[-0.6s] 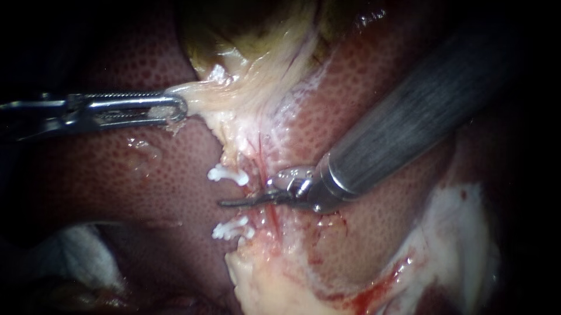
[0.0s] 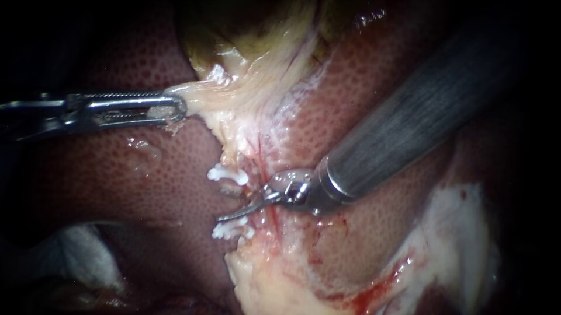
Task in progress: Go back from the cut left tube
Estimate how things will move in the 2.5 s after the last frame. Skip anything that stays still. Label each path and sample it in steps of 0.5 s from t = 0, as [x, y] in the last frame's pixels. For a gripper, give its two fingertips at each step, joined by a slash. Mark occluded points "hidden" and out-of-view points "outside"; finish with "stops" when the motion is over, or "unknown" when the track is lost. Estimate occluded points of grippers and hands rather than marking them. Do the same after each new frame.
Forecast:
gallbladder with clipped duct: [250, 57] [250, 57] [250, 57] [252, 57] [262, 57] [267, 56]
left forceps gripper: [182, 100]/[187, 110] [181, 100]/[186, 110] [182, 100]/[186, 110] [190, 102]/[194, 113] [229, 115]/[233, 125] [260, 123]/[265, 134]
right scissors gripper: [219, 217]/[216, 220] [231, 203]/[230, 234] [295, 185]/[300, 220] [343, 157]/[347, 197] [343, 160]/[347, 200] [343, 161]/[348, 201]

